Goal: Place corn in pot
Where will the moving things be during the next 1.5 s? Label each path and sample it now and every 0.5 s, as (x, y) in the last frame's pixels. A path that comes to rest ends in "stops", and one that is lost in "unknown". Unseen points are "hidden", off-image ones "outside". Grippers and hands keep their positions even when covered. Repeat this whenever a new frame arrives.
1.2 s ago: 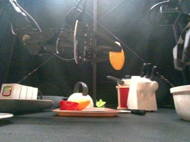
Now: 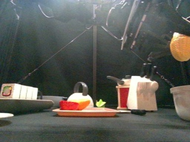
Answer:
yellow toy corn: (181, 47) (186, 64) hidden hidden
robot's left gripper: (169, 31) (174, 50) (172, 53) (171, 52)

